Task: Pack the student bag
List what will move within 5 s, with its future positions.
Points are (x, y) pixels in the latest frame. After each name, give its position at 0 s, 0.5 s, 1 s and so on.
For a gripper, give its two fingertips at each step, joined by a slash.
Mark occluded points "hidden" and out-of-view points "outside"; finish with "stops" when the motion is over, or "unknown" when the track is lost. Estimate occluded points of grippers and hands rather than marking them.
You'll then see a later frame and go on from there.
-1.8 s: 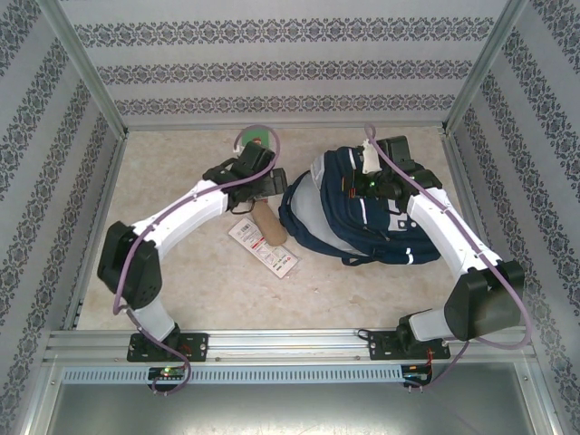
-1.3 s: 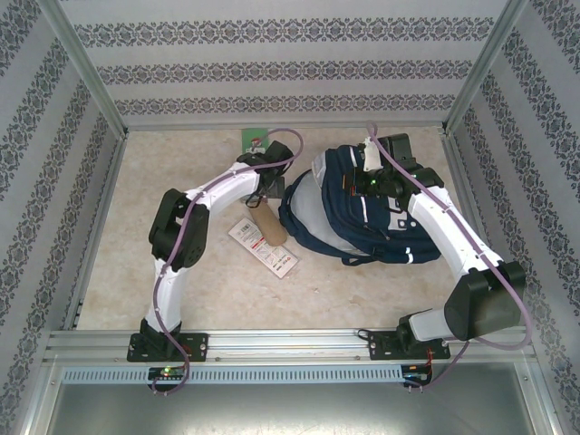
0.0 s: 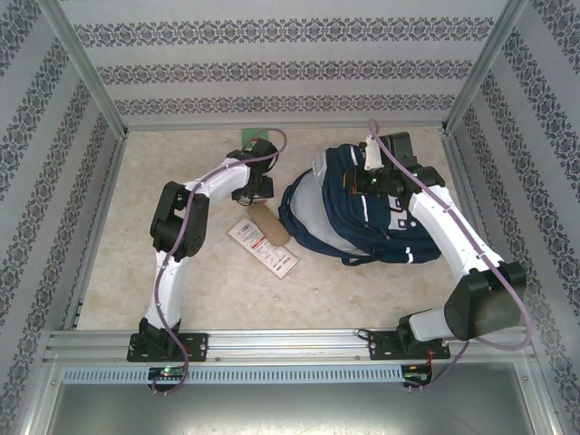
grey book: (256, 188) (282, 181) (332, 216) (338, 214) (337, 214) (337, 214) (337, 214) (337, 214) (336, 215) (335, 216) hidden
green book: (256, 145) (256, 145) (256, 145) (256, 145) (256, 145) (256, 145) hidden hidden hidden (239, 197) (241, 199)
robot's left gripper: (241, 195)/(263, 194) (265, 186)/(289, 183) (311, 220)/(336, 218) (321, 215)/(351, 210) (310, 213)/(341, 209) (272, 181)/(302, 173) (259, 165)/(284, 153) (261, 152)/(280, 139) (251, 172)/(270, 157) (241, 206)/(260, 188) (240, 204)/(264, 186)
robot's right gripper: (346, 181)/(346, 181) (353, 173)/(353, 173) (353, 169)/(353, 169) (354, 167)/(354, 167) (354, 168)/(354, 168) (347, 177)/(347, 177) (344, 179)/(344, 179) (342, 181)/(342, 181) (342, 182)/(342, 182) (343, 181)/(344, 181) (332, 176)/(342, 177)

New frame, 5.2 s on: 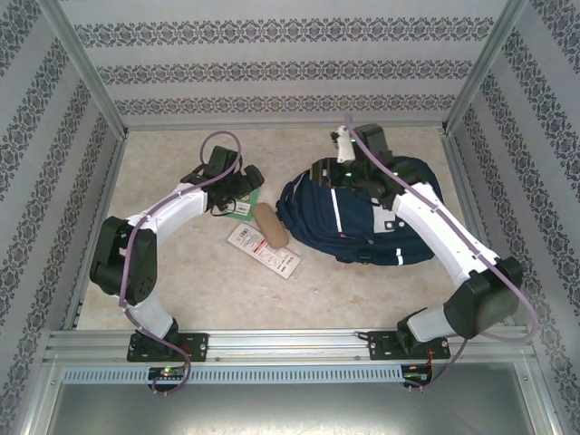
robot's left gripper: (232, 197)/(256, 181) (215, 203)/(237, 191) (219, 210)/(240, 197) (223, 228)/(238, 212) (230, 218)/(240, 205) (222, 200)/(234, 189) (216, 201)/(226, 192) (224, 212)/(233, 204) (226, 209)/(231, 205) stops
robot's right gripper: (314, 172)/(323, 173) (261, 192)/(268, 192) (259, 185)/(267, 186) (251, 167)/(259, 168) (248, 184)/(256, 184) (246, 205)/(253, 205) (251, 187)/(260, 188) (258, 179)/(269, 180) (258, 189)/(269, 190) (255, 181)/(263, 184) (253, 179)/(261, 182)

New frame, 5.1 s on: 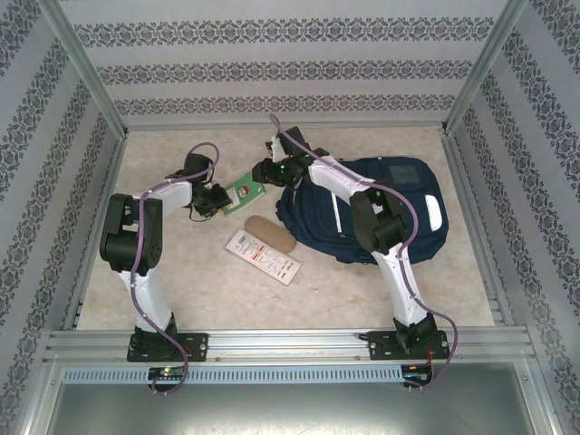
green book: (242, 192) (231, 188) (235, 189) (243, 188) (248, 174) (253, 161) (259, 164) (251, 169) (248, 172) (248, 175) (258, 182)
robot's left gripper: (223, 208)/(228, 205) (223, 209)/(227, 206) (228, 211)/(232, 208) (225, 210)/(236, 202) (237, 186)/(246, 169) (242, 159)/(243, 152) (247, 166)/(248, 163) (234, 168)/(236, 165) (233, 170)/(235, 167) (233, 174)/(234, 171) (240, 178)/(241, 175)
robot's right gripper: (252, 180)/(260, 182) (229, 172)/(237, 172) (232, 190)/(241, 191) (250, 190)/(255, 191) (261, 159)/(264, 161) (258, 154)/(260, 157) (274, 168)/(281, 170) (318, 195)/(333, 196) (313, 197)/(329, 196) (307, 204)/(320, 201) (326, 185)/(326, 185)

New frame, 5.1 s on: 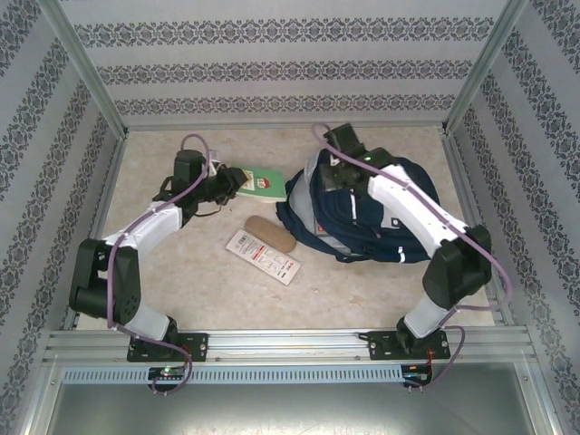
grey book: (332, 216) (329, 214) (327, 213) (326, 213) (322, 213) stops
green book: (260, 184) (310, 186) (324, 184) hidden (338, 213) (337, 220) stops
brown glasses case: (270, 234) (270, 234) (270, 234) (270, 234) (268, 235) (266, 236) (266, 236) (266, 236) (265, 235) (267, 222) (283, 200)
robot's left gripper: (247, 181)/(249, 178) (299, 181)/(301, 179) (336, 182)/(338, 180) (344, 202)/(360, 191) (312, 197)/(337, 187) (265, 209)/(291, 199) (252, 234)/(270, 226) (254, 236)/(274, 227) (251, 237)/(272, 227) (249, 227)/(266, 220) (274, 184)/(292, 181)
robot's right gripper: (333, 177)/(333, 177) (347, 166)/(347, 166) (348, 164)/(348, 164) (349, 164)/(349, 164) (348, 166)/(348, 166) (341, 171)/(341, 171) (338, 173)/(338, 173) (338, 172)/(338, 172) (336, 173)/(336, 173) (336, 173)/(336, 173) (340, 170)/(340, 170)

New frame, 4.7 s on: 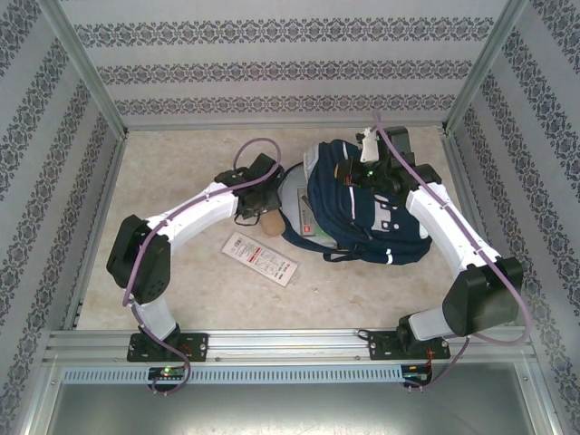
grey book: (317, 213) (317, 213) (317, 213) (317, 213) (317, 213) (321, 216) (326, 220) (328, 221) (328, 221) hidden hidden
brown glasses case: (268, 214) (293, 190) (296, 187) (286, 197) (285, 198) (290, 201) (295, 208) (296, 208) (296, 208) hidden hidden
robot's left gripper: (253, 209)/(271, 202) (283, 182)/(301, 181) (289, 182)/(306, 182) (274, 191)/(291, 191) (275, 191)/(291, 190) (279, 189)/(295, 186) (286, 204)/(304, 202) (279, 194)/(310, 193) (245, 236)/(268, 227) (236, 254)/(256, 239) (236, 263)/(252, 249)
robot's right gripper: (337, 172)/(337, 172) (339, 170)/(339, 170) (339, 170)/(339, 170) (338, 171)/(338, 171) (338, 172)/(338, 172) (338, 174)/(338, 174) (337, 174)/(337, 174) (337, 174)/(337, 174) (335, 174)/(336, 175) (322, 188)/(330, 188) (284, 234)/(284, 234)

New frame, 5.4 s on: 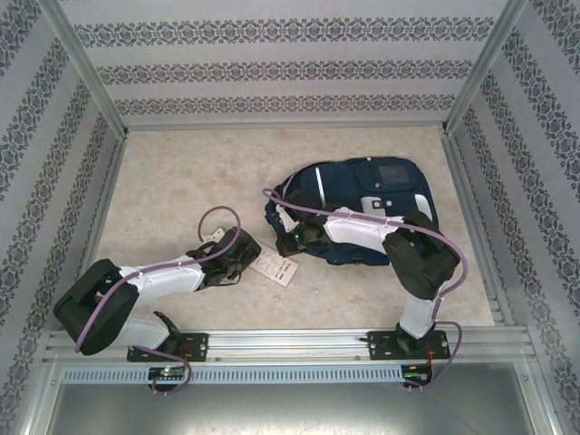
flat white printed packet: (260, 258) (260, 258) (259, 253) (257, 244) (256, 234) (268, 213) (301, 192) hidden hidden hidden hidden
robot's left gripper: (240, 262)/(254, 249) (244, 263)/(257, 250) (254, 250)/(255, 248) (247, 240)/(248, 240) (245, 230)/(246, 229) (258, 212)/(258, 211) (306, 188)/(306, 188) (322, 202)/(336, 196) (291, 198)/(309, 193) (265, 170)/(285, 167) (296, 166)/(317, 165)
robot's right gripper: (281, 251)/(281, 251) (281, 254)/(281, 254) (280, 254)/(280, 254) (281, 213)/(291, 210) (303, 208)/(311, 206) (319, 187)/(319, 187) (343, 173)/(343, 173) (341, 176)/(341, 176) (338, 179)/(350, 179) (341, 218)/(352, 220) (342, 249)/(353, 252)

